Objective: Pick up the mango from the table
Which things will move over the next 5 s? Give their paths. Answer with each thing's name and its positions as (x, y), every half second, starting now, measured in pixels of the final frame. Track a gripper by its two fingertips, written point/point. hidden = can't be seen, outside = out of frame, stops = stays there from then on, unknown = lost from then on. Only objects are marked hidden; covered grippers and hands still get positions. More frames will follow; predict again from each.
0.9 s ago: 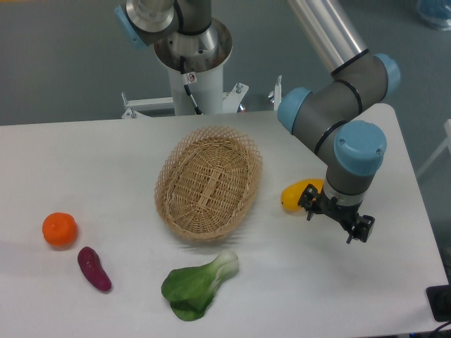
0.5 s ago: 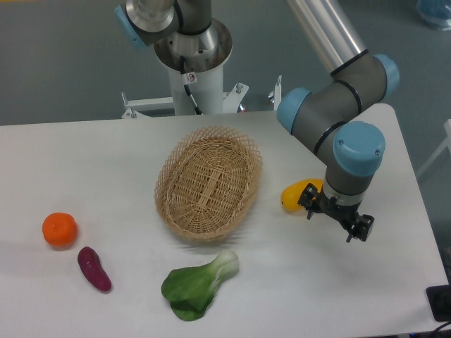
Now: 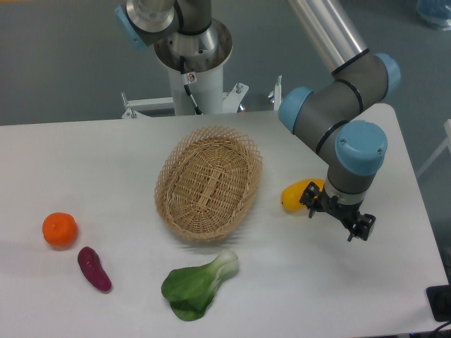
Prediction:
gripper: (349, 236)/(314, 215) (349, 237)/(314, 216) (347, 234)/(312, 213) (341, 219)/(313, 192) (323, 203)/(300, 175) (312, 202)/(290, 175) (308, 203)/(287, 175) (308, 207)/(286, 180) (308, 208)/(287, 181) (305, 205)/(289, 187) (306, 203)/(294, 192)

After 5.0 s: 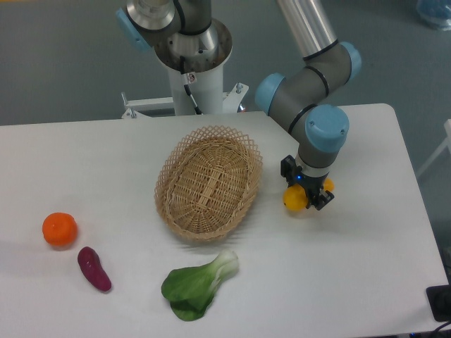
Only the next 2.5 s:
yellow mango: (307, 194) (313, 196) (325, 199) (335, 203) (344, 207) (349, 210)
gripper: (306, 203)/(294, 192) (313, 206)/(301, 195) (325, 209)/(312, 198) (335, 212)/(320, 201) (345, 219)/(330, 208) (354, 221)/(337, 211)

